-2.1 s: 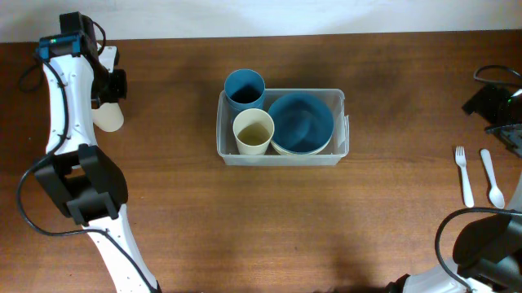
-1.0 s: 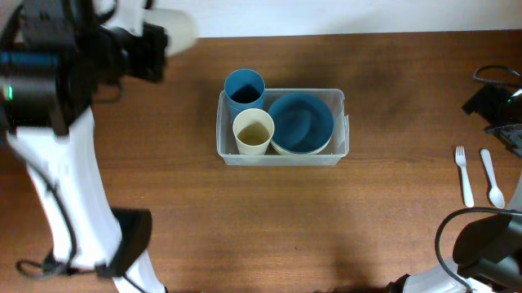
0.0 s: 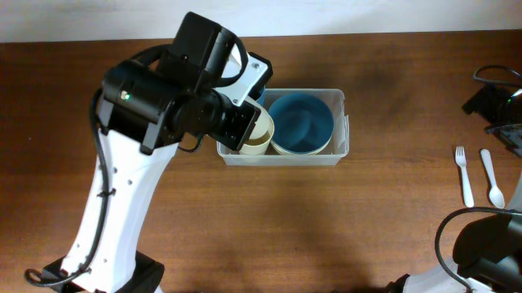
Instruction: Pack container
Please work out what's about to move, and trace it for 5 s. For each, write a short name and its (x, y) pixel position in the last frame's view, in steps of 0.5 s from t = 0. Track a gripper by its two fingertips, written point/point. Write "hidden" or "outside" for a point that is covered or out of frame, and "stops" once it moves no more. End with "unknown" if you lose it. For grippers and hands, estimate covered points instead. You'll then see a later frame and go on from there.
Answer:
cream plastic cup: (248, 119) (242, 128) (241, 128) (240, 129) (245, 133) (250, 130) (254, 127) stops
robot's left gripper: (248, 124)/(249, 124) (250, 130)/(251, 130) (252, 123)/(252, 123) (253, 123)/(254, 124) (237, 112)/(263, 126) (196, 95)/(242, 109) (161, 93)/(214, 100) (118, 115)/(180, 118) stops

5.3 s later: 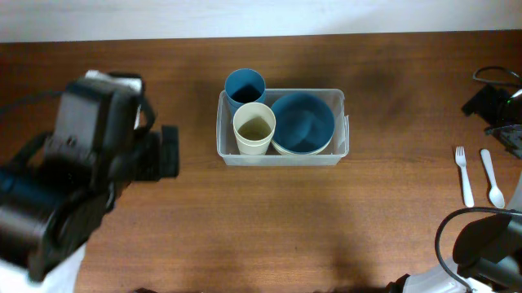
robot's left gripper: (103, 142)/(167, 143) (125, 164)/(181, 161) (128, 189)/(180, 181) (103, 209)/(159, 197) stops
robot's right gripper: (467, 115)/(503, 146) (467, 113)/(502, 144) (464, 117)/(504, 144) (464, 122)/(510, 138) (449, 134)/(492, 145) (453, 133)/(496, 139) (446, 149)/(487, 154) (432, 168)/(470, 170) (447, 175)/(486, 179) (447, 173)/(485, 177) (447, 172)/(485, 175)

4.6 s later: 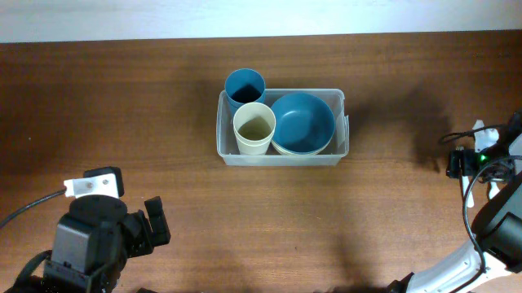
white plastic fork: (464, 176) (464, 176) (464, 176) (463, 177) (458, 177) (440, 120) (387, 110) (352, 105) (349, 101) (346, 100) (341, 110)
robot's right gripper: (447, 173)/(486, 177) (443, 172)/(481, 175) (439, 173)/(472, 175) (451, 177)/(461, 178) (456, 177)/(456, 177) (432, 115)/(432, 116) (362, 103)/(362, 103) (344, 106)/(344, 106) (344, 98)/(345, 98) (344, 97)/(344, 97) (340, 111)/(341, 111)

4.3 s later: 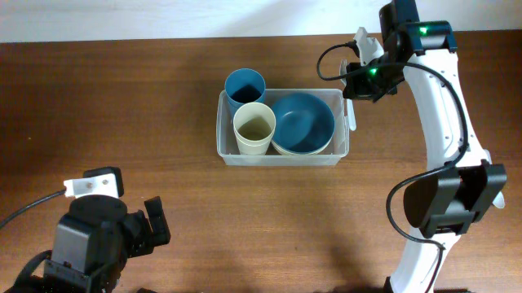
white plastic fork: (348, 95) (343, 106) (337, 117) (332, 128) stops
robot's right gripper: (345, 95)/(345, 95) (341, 106)/(342, 106) (336, 115)/(338, 115) (329, 115)/(350, 115) (390, 100)/(427, 102) (462, 122)/(501, 129) (472, 158)/(512, 162) (481, 169)/outside (465, 184)/(503, 181) (465, 178)/(503, 176) (466, 178)/(501, 177)

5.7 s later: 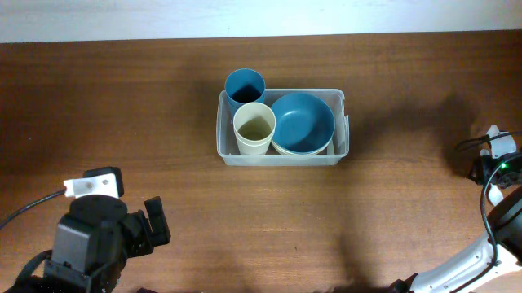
white plastic spoon: (493, 179) (484, 179) (484, 180) (461, 158) (423, 122) (369, 99) (343, 100) (348, 106) (342, 109) (342, 111) (340, 116)
robot's right gripper: (471, 176)/(490, 176) (480, 176)/(481, 176) (480, 176)/(481, 176) (492, 166)/(492, 166) (450, 113)/(450, 114) (356, 94)/(356, 94) (338, 97)/(338, 97) (345, 102)/(345, 102) (333, 108)/(333, 108) (338, 107)/(339, 107) (337, 107)/(341, 107)

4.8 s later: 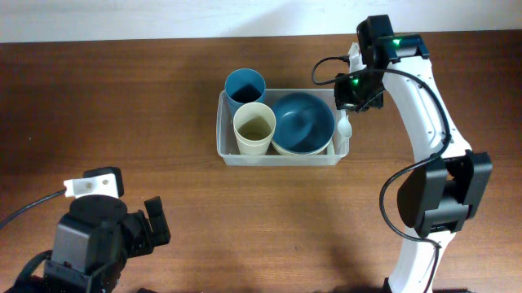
white plastic spoon: (343, 111) (335, 123) (329, 131) stops
robot's right gripper: (338, 107)/(341, 107) (336, 108)/(342, 109) (339, 94)/(376, 98) (351, 112)/(397, 105) (336, 139)/(383, 118) (351, 138)/(403, 122) (417, 179)/(481, 173) (394, 162)/(447, 162) (379, 170)/(424, 172) (387, 172)/(432, 176) (380, 173)/(423, 177)

